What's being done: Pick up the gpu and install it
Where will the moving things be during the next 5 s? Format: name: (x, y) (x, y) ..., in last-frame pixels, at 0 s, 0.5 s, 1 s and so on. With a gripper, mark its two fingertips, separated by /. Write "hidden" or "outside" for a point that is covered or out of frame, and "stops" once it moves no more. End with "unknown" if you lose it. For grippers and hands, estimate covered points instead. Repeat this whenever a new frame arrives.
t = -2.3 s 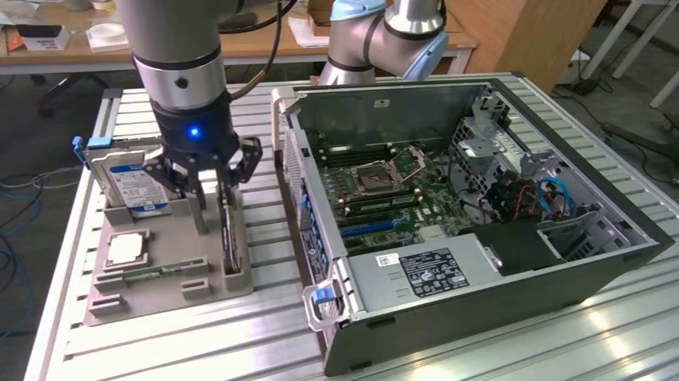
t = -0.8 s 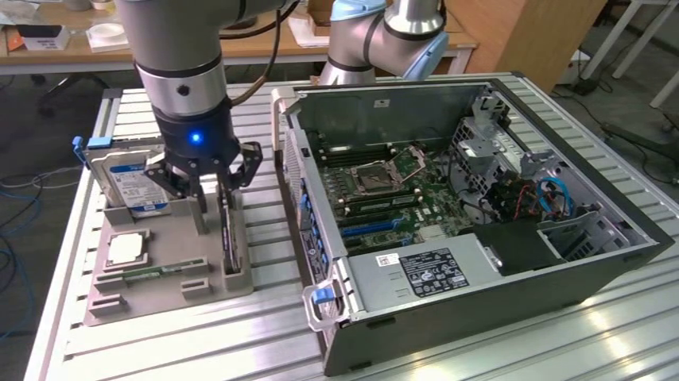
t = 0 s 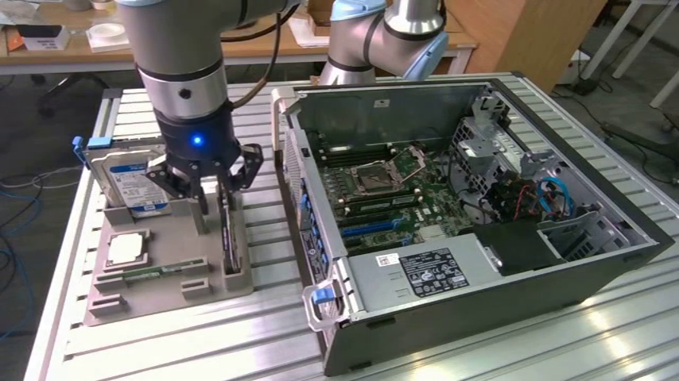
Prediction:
gripper: (230, 209)/(207, 212) (232, 210)/(209, 214) (233, 211)/(210, 215) (234, 213)/(211, 217) (235, 218)/(212, 222) (237, 222)/(214, 226) (239, 225)/(216, 229) (239, 227)/(216, 231) (240, 230)/(217, 234) stops

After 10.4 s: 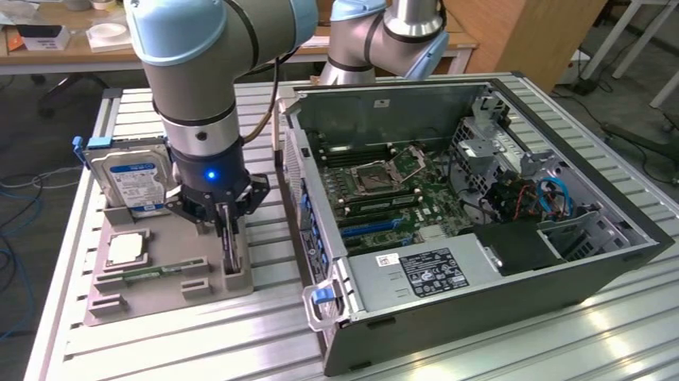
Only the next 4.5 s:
graphics card: (227, 219) (227, 217) (226, 215) (226, 212) (225, 210) (225, 208) (225, 207) (224, 205) (224, 202) (223, 199)
gripper: (234, 232)/(223, 234) (234, 230)/(222, 233) (234, 228)/(222, 230) (233, 225)/(221, 227) (233, 223)/(221, 225) (232, 222)/(220, 224) (232, 220)/(220, 222) (232, 218)/(219, 220) stops

